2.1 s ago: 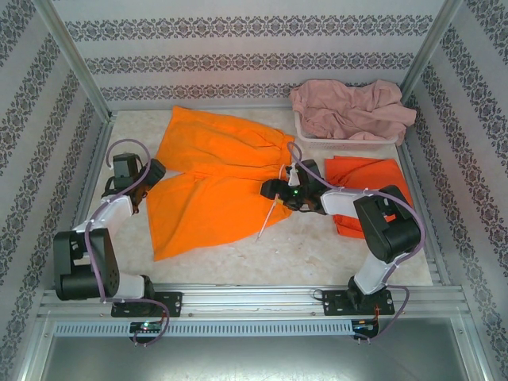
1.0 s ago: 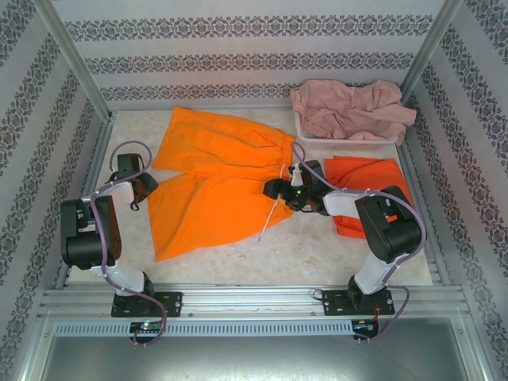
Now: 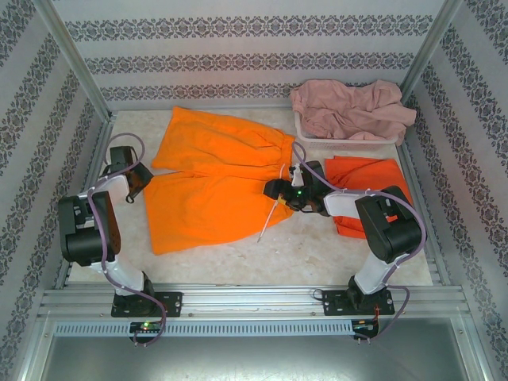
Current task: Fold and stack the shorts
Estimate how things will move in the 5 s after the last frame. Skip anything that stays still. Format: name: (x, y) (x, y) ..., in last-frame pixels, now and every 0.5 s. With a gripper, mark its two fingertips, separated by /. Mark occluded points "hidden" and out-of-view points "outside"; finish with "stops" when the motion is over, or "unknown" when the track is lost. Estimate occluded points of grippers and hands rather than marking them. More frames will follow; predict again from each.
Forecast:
robot's left gripper: (143, 179)/(143, 179) (140, 180)/(145, 174) (145, 186)/(158, 168) (171, 219)/(186, 200) (163, 210)/(177, 191) (147, 210)/(162, 189) (143, 236)/(152, 215) (149, 244)/(154, 232) (150, 238)/(155, 228) (153, 227)/(154, 227) (153, 221)/(153, 221)
robot's right gripper: (265, 191)/(279, 200) (264, 191)/(278, 200) (261, 171)/(275, 180) (250, 156)/(266, 167) (253, 155)/(268, 166) (253, 147)/(268, 161) (268, 139)/(282, 152) (283, 149)/(296, 163) (285, 153)/(297, 167) (290, 171)/(302, 185) (289, 195)/(298, 204)

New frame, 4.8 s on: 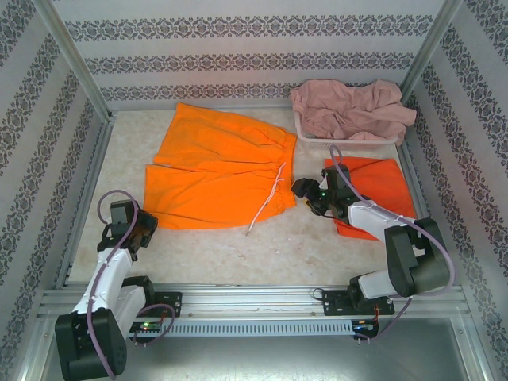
orange shorts: (214, 171) (214, 171) (214, 171) (214, 170) (212, 165) (209, 165) (203, 172) (201, 183) (204, 184) (205, 181) (208, 179)
robot's left gripper: (152, 221)/(152, 221) (154, 221)/(154, 221) (155, 223)/(155, 223) (155, 223)/(155, 223) (152, 219)/(152, 219) (129, 183)/(129, 183) (102, 165)/(102, 165) (114, 157)/(115, 157) (129, 151)/(129, 151) (136, 135)/(136, 135) (129, 130)/(147, 109)
robot's right gripper: (293, 189)/(303, 200) (289, 199)/(296, 206) (286, 201)/(293, 209) (287, 197)/(292, 202) (289, 194)/(290, 194) (295, 166)/(295, 166) (294, 162)/(294, 163) (292, 169)/(292, 170) (292, 169)/(292, 169) (289, 160)/(290, 162) (290, 139)/(295, 160)

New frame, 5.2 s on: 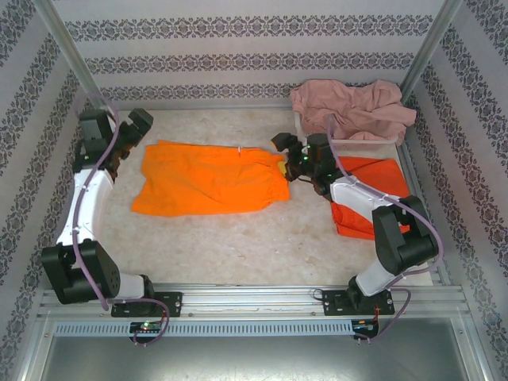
orange shorts: (208, 179) (208, 179) (213, 185) (215, 188) (218, 190) (220, 189) stops
robot's left gripper: (131, 139)/(147, 118) (158, 190)/(172, 169) (157, 206)/(171, 186) (148, 200)/(162, 179) (156, 178)/(167, 157) (163, 182)/(173, 161) (155, 180)/(168, 161) (210, 151)/(221, 148) (285, 174)/(285, 174) (287, 191)/(287, 191) (276, 197)/(277, 197)
robot's right gripper: (273, 141)/(279, 162) (262, 167)/(271, 187) (271, 171)/(279, 190) (274, 174)/(284, 192) (263, 172)/(275, 190) (268, 183)/(281, 200) (272, 187)/(286, 203) (295, 179)/(316, 184) (312, 184)/(334, 191) (307, 188)/(326, 197) (293, 189)/(310, 197)

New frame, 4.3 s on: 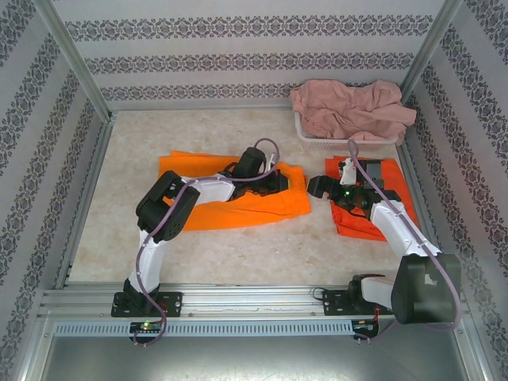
orange shorts: (224, 192) (222, 192) (220, 193) (219, 193) (218, 193) (219, 194) (236, 195) (272, 194) (282, 194) (279, 195) (273, 197)
robot's left gripper: (289, 185)/(289, 185) (278, 197)/(278, 197) (276, 197)/(276, 197) (276, 197)/(276, 197) (276, 197)/(276, 197) (268, 193)/(268, 193) (232, 173)/(245, 173) (215, 186)/(232, 185) (222, 195)/(235, 193) (231, 207)/(240, 206) (233, 207)/(242, 206)
robot's right gripper: (309, 187)/(329, 196) (301, 188)/(318, 197) (289, 191)/(306, 199) (285, 192)/(301, 200) (285, 193)/(294, 198) (288, 194)/(289, 194) (304, 182)/(305, 183) (336, 163)/(337, 162) (328, 156)/(329, 155) (308, 155)/(309, 155) (279, 159)/(280, 159)

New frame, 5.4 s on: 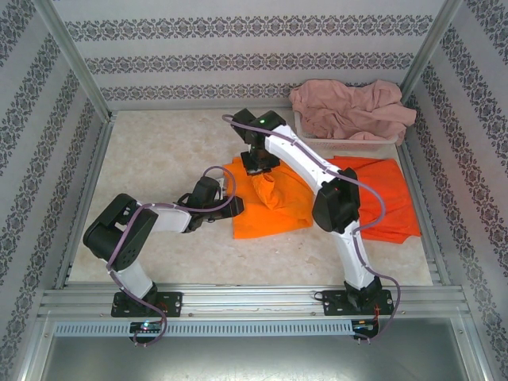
robot's left gripper: (234, 207)/(243, 205) (222, 206)/(237, 203) (222, 173)/(237, 169) (241, 162)/(253, 154) (241, 170)/(251, 160) (234, 177)/(243, 167) (226, 158)/(236, 149) (237, 183)/(248, 174) (240, 206)/(251, 199) (228, 211)/(243, 205) (231, 189)/(247, 185)
robot's right gripper: (259, 173)/(261, 173) (233, 167)/(255, 171) (255, 161)/(272, 173) (242, 173)/(254, 189) (234, 186)/(243, 204) (230, 193)/(237, 212) (234, 179)/(239, 198) (275, 174)/(281, 193) (281, 200)/(290, 220) (285, 199)/(295, 216) (288, 183)/(306, 192)

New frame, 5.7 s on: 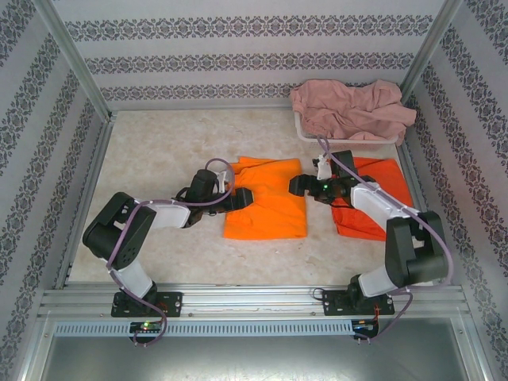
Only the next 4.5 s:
orange shorts: (265, 199) (266, 199) (266, 198) (266, 198) (282, 194) (317, 187) (348, 180) (361, 183) (366, 194) (366, 194)
robot's left gripper: (238, 202)/(253, 198) (238, 201)/(253, 197) (238, 201)/(253, 197) (238, 201)/(253, 197) (230, 202)/(248, 196) (226, 203)/(246, 198) (225, 206)/(245, 201) (224, 206)/(244, 200) stops
robot's right gripper: (290, 188)/(308, 194) (290, 195)/(305, 200) (296, 193)/(311, 197) (296, 198)/(302, 200) (311, 185)/(312, 185) (342, 168)/(342, 168) (366, 155)/(366, 155) (387, 151)/(387, 151) (398, 156)/(421, 154) (337, 102)/(365, 104)

